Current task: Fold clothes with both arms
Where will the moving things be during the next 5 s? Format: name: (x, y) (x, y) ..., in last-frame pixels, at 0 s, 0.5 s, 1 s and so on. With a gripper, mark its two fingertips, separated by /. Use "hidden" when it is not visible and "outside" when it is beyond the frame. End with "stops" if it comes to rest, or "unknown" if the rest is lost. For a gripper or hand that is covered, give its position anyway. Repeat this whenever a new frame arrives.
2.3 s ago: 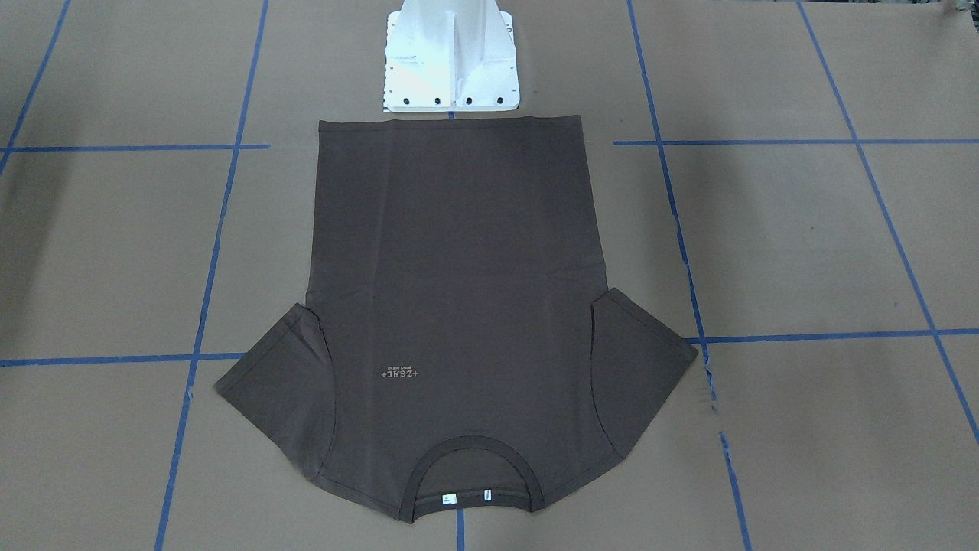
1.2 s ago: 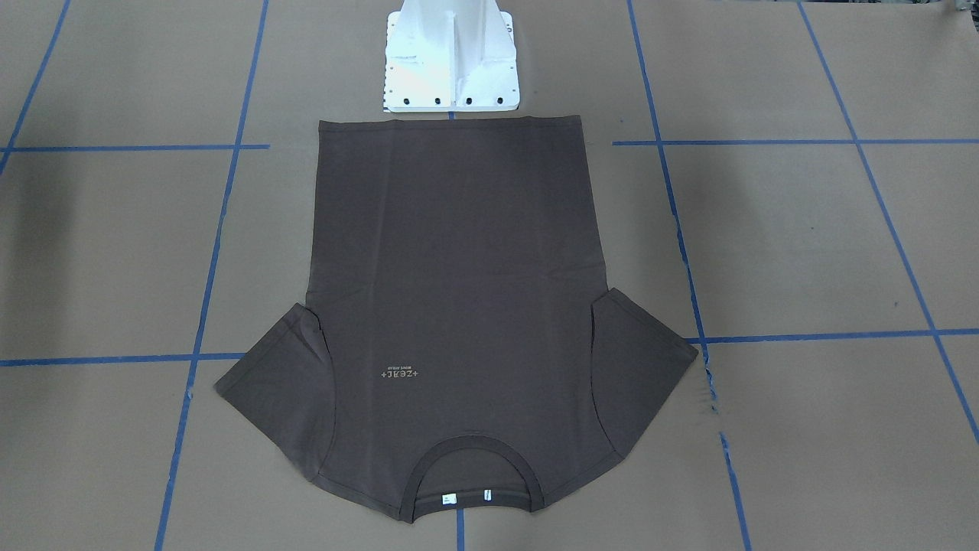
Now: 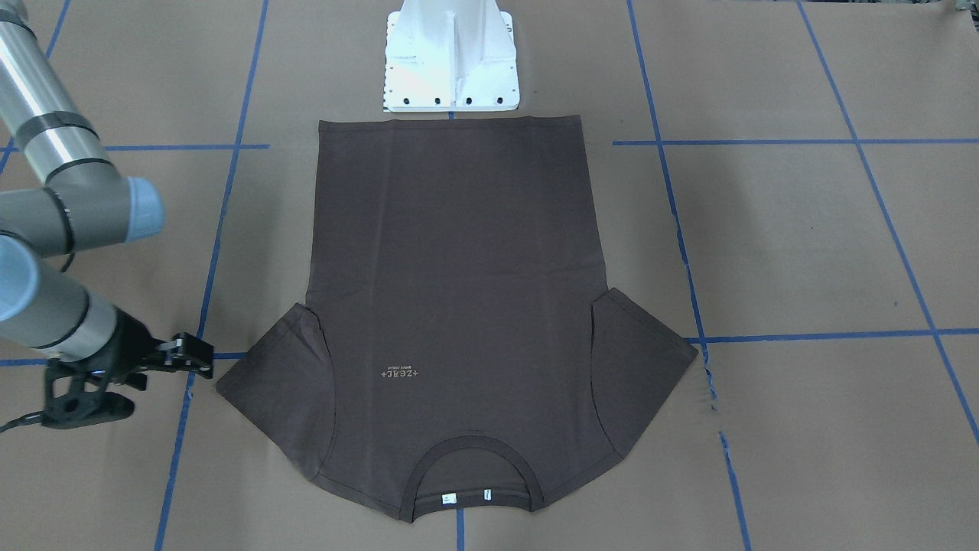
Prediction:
robot's left gripper: outside outside outside outside outside outside outside outside outside outside/(953, 278) (846, 315)/(789, 307)
robot's right gripper: (208, 373)/(147, 385) (252, 378)/(194, 383) (254, 386)/(195, 390) (255, 385)/(204, 389) (248, 386)/(218, 389) (245, 391)/(244, 391) (276, 391)/(275, 391) (372, 366)/(371, 366) (416, 357)/(403, 361) (418, 356)/(368, 368) (320, 365)/(257, 373)

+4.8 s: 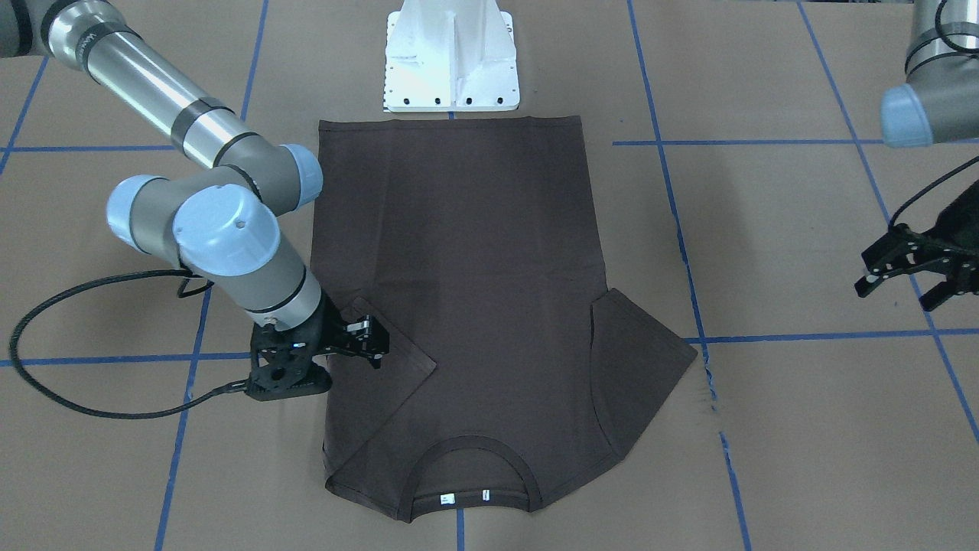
robot's left gripper: (923, 309)/(861, 295) (773, 321)/(720, 321) (724, 349)/(672, 355) (719, 359)/(669, 365) (715, 359)/(665, 365) (712, 357)/(665, 363) (705, 355)/(661, 360) (695, 359)/(670, 361) (675, 349)/(674, 349) (610, 347)/(609, 347) (530, 375)/(529, 375)
robot's right gripper: (378, 362)/(318, 372) (258, 350)/(192, 363) (234, 343)/(166, 358) stops

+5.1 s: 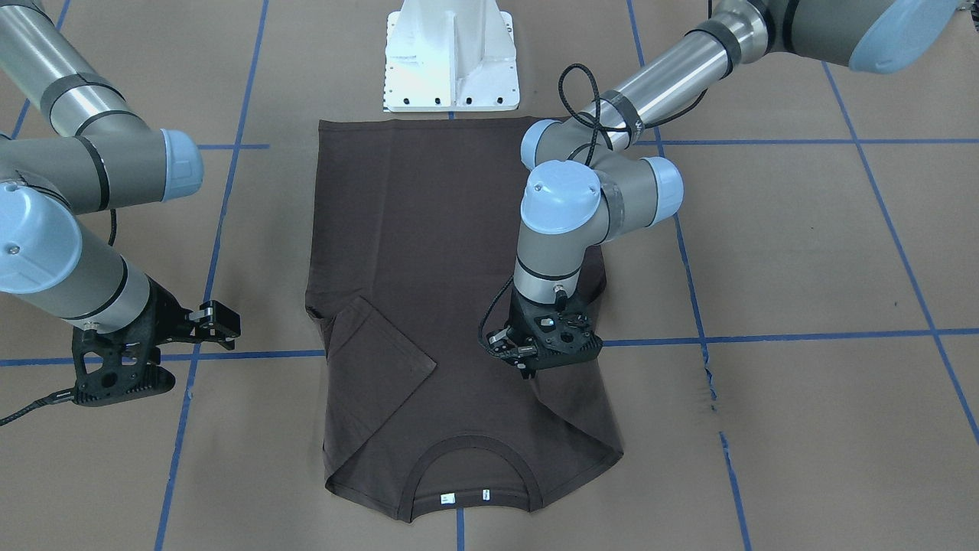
robot's left gripper: (527, 375)/(526, 375) (512, 369)/(508, 370) (537, 359)/(494, 364) (603, 305)/(549, 307) (642, 253)/(588, 252) (645, 246)/(592, 246) (644, 245)/(591, 245) (644, 245)/(591, 245) (644, 245)/(591, 245) (634, 231)/(583, 232) (619, 153)/(576, 159)
robot's right gripper: (231, 344)/(163, 358) (227, 344)/(160, 358) (236, 340)/(171, 353) (273, 293)/(218, 300) (312, 178)/(264, 180) (340, 133)/(295, 135) (342, 125)/(298, 126) (340, 126)/(307, 127) (326, 129)/(324, 129) stops

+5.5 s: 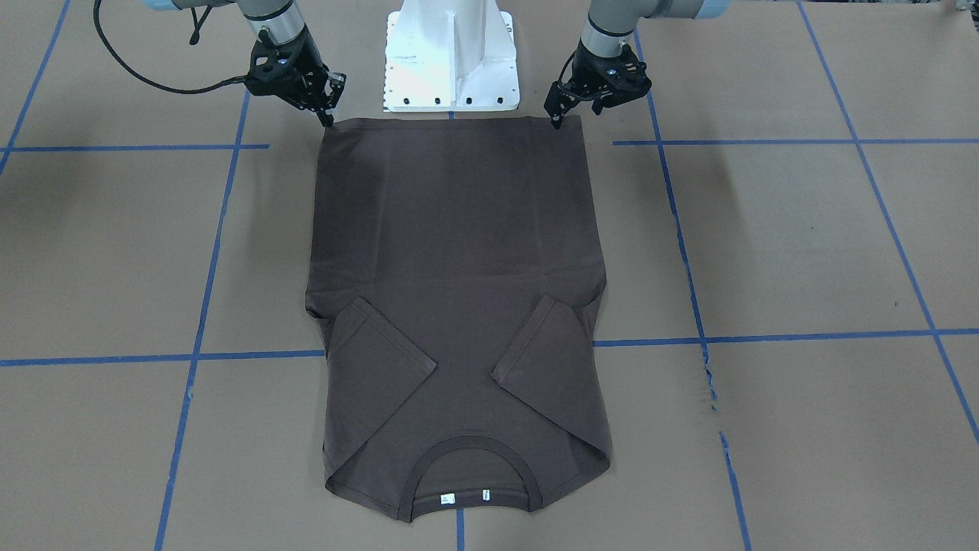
dark brown T-shirt: (459, 308) (459, 308) (460, 306) (462, 304) (462, 298) (451, 273) (444, 257) (444, 268) (444, 280) (444, 301) (445, 321)
robot's left gripper: (593, 116)/(555, 128) (589, 112)/(554, 126) (588, 117)/(559, 129) (577, 123)/(567, 128) (572, 117)/(571, 117) (548, 90)/(546, 91) (534, 57)/(532, 58) (537, 58)/(535, 59) (551, 98)/(550, 98) (572, 175)/(570, 175) (599, 267)/(597, 267)
robot's right gripper: (330, 125)/(329, 125) (329, 125)/(328, 126) (329, 126)/(328, 126) (327, 127)/(326, 127) (323, 125)/(322, 125) (303, 94)/(302, 94) (290, 52)/(289, 52) (297, 73)/(296, 73) (309, 170)/(308, 170) (305, 269)/(303, 270) (292, 343)/(291, 343)

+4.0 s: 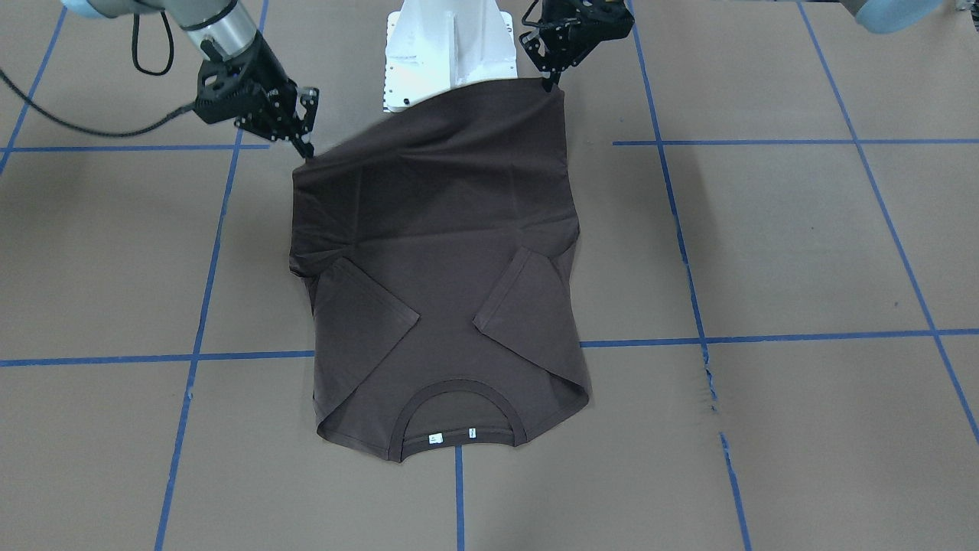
dark brown T-shirt: (444, 279) (444, 299) (445, 320) (445, 330) stops
robot's left gripper: (550, 94)/(548, 94) (570, 166)/(568, 166) (597, 260)/(595, 260) (619, 315)/(617, 316) (613, 339)/(611, 340) (609, 352)/(607, 353) (616, 354)/(603, 356) (640, 345)/(584, 354) (637, 335)/(578, 343) (635, 331)/(575, 338) (631, 327)/(571, 333)
robot's right gripper: (310, 161)/(309, 161) (305, 262)/(304, 263) (293, 337)/(291, 338) (283, 386)/(281, 386) (282, 394)/(281, 394) (285, 395)/(283, 395) (293, 394)/(272, 401) (324, 363)/(263, 380) (315, 291)/(261, 301) (326, 270)/(279, 278) (308, 270)/(292, 273)

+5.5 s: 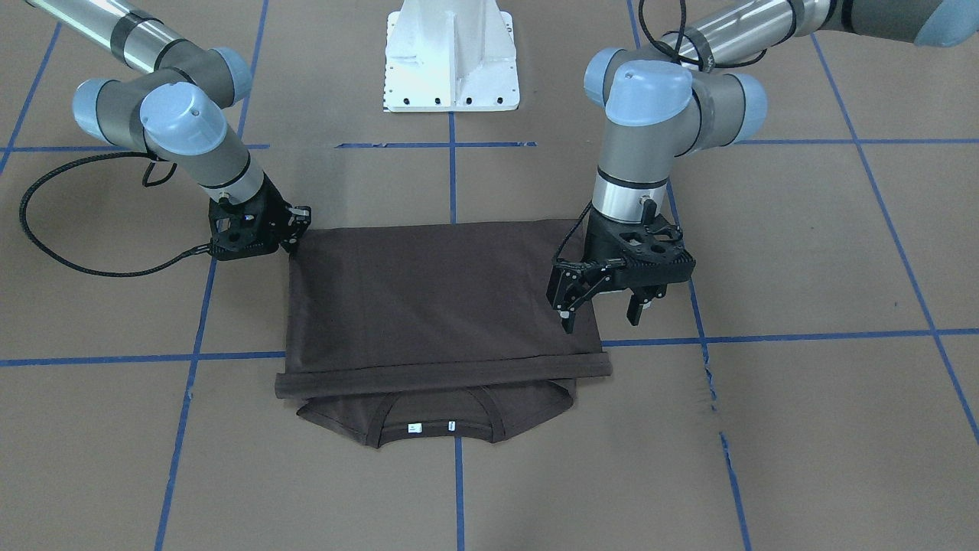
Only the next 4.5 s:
dark brown T-shirt: (439, 324) (397, 273) (358, 227) (358, 227) (358, 227) (358, 228) (371, 237) (422, 262) (437, 287) (448, 312)
robot's left gripper: (629, 325)/(569, 331) (623, 314)/(563, 321) (601, 281)/(545, 286) (549, 206)/(506, 220) (528, 183)/(490, 198) (515, 194)/(496, 202) (516, 216)/(516, 216) (569, 291)/(569, 291) (579, 399)/(578, 400) (555, 438)/(553, 438)
robot's right gripper: (293, 246)/(292, 246) (265, 143)/(264, 143) (296, 88)/(278, 92) (331, 114)/(281, 128) (331, 138)/(280, 152) (330, 141)/(279, 154) (328, 141)/(276, 155) (326, 143)/(274, 156) (324, 151)/(272, 163) (322, 159)/(269, 170)

